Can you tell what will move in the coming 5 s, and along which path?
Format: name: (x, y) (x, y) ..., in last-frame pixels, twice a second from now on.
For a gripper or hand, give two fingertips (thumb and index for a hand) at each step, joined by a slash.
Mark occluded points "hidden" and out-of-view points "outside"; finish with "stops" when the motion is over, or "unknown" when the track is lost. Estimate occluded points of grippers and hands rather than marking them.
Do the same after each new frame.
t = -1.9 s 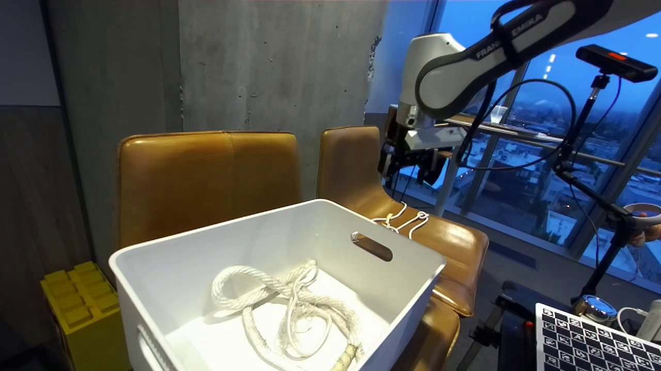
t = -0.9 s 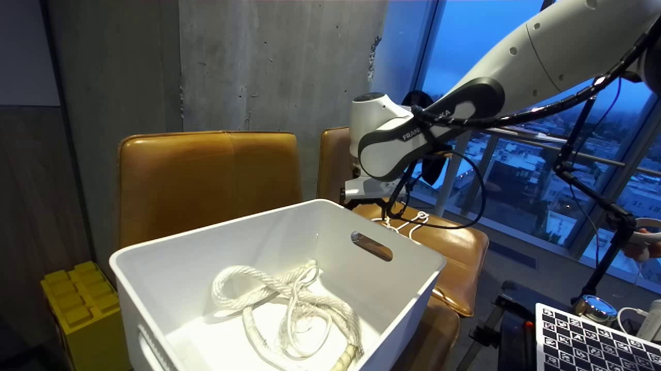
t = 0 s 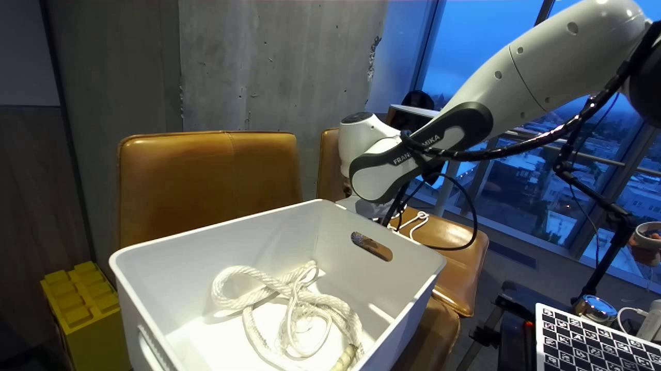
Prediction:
short frayed white rope: hidden hidden (352, 207) (350, 237) (349, 246) stops
white plastic bin: (273, 294) (266, 296) (245, 297) stops
human hand: (651, 236)/(634, 249) (654, 217)/(644, 230) (658, 209)/(653, 222) (657, 211)/(649, 223) (655, 219)/(644, 232) (653, 232)/(637, 244) (651, 234)/(634, 246) (651, 234)/(634, 247) (655, 242)/(639, 255) (654, 245)/(638, 256) (655, 238)/(640, 250)
gripper: (372, 237)/(355, 238) (361, 236)/(359, 236) (350, 198)/(347, 198) (365, 187)/(357, 189) (379, 197)/(379, 198) (392, 220)/(375, 226) (391, 239)/(368, 246) (382, 239)/(361, 244) (379, 242)/(360, 247) (382, 249)/(365, 254) (375, 248)/(375, 249)

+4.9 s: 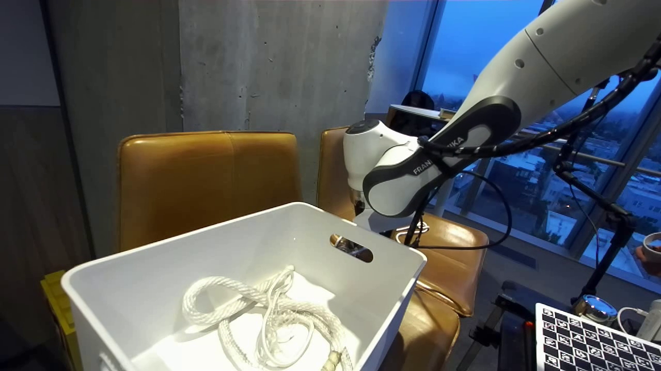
human hand: (654, 243)/(638, 256) (657, 223)/(646, 234) (656, 220)/(646, 231) (656, 217)/(646, 228) (655, 220)/(644, 231) (653, 227)/(642, 238) (655, 232)/(644, 244) (655, 235)/(644, 246) outside outside outside
gripper: (377, 249)/(373, 250) (375, 247)/(375, 247) (371, 212)/(371, 212) (374, 182)/(368, 184) (403, 200)/(380, 206) (416, 223)/(386, 231) (417, 228)/(387, 234) (418, 237)/(388, 242) stops

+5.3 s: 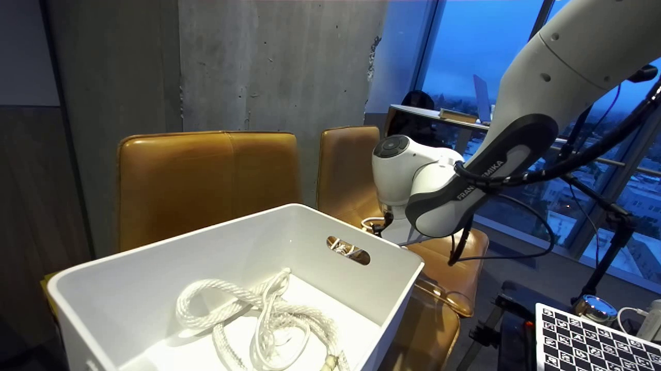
long thin white cord: (383, 232) (385, 232) (386, 234) (387, 235) (388, 237) (388, 234) (383, 215) (371, 178) (344, 131) (311, 117) (260, 127)
gripper: (417, 239)/(387, 247) (412, 244)/(380, 248) (419, 255)/(385, 254) (414, 262)/(389, 256) (417, 265)/(412, 264) (433, 258)/(430, 257) (419, 198)/(415, 197) (392, 103)/(387, 101) outside outside outside

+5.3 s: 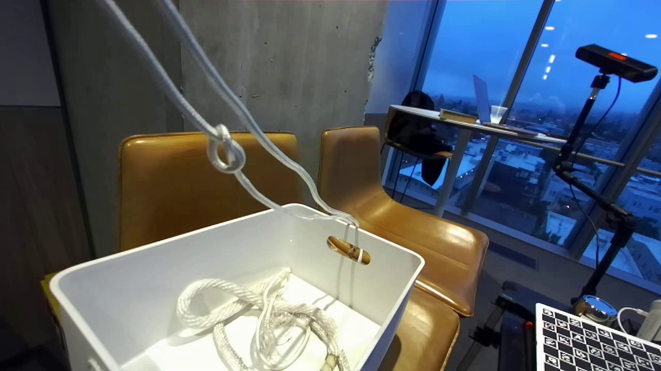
long thin white cord: (232, 132) (169, 206) (155, 235) (226, 316) (243, 332) (223, 329) (212, 322) (212, 342) (204, 356) (146, 321) (124, 265)
short frayed white rope: (362, 250) (364, 250) (367, 248) (372, 243) (372, 243) (372, 243) (372, 243) (388, 283) (403, 318) stops

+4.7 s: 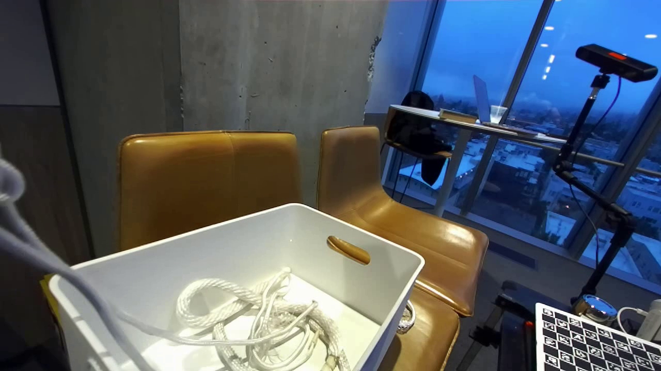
long thin white cord: (119, 304) (133, 240) (211, 237) (243, 279) (268, 327) (283, 341) (289, 342) stops
gripper: outside outside outside (308, 138)/(301, 140) (321, 247)/(316, 250) (339, 215)/(315, 228) (420, 142)/(388, 149) (458, 186)/(432, 197) (444, 223)/(419, 237) (415, 248)/(389, 264) (408, 264)/(380, 280)

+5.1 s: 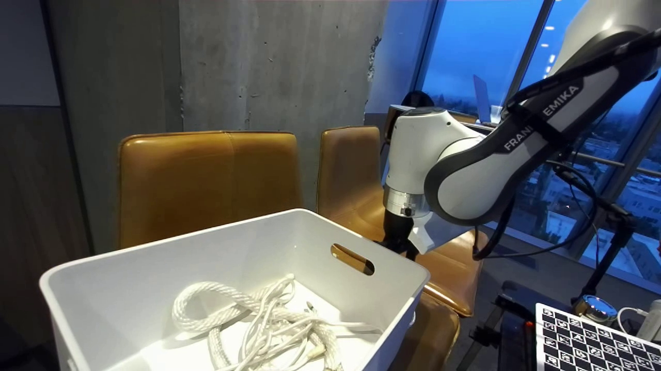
short frayed white rope: (403, 318) (403, 318) (403, 318) (395, 310) (387, 302) (379, 292) (378, 254) (347, 179) (310, 159) (292, 216) (286, 303)
gripper: (408, 264)/(380, 280) (406, 266)/(377, 281) (402, 276)/(372, 291) (405, 282)/(376, 298) (400, 281)/(384, 289) (396, 277)/(394, 278) (386, 225)/(384, 226) (361, 137)/(359, 138) (318, 78)/(314, 78) (315, 128)/(293, 130) (338, 151)/(287, 160)

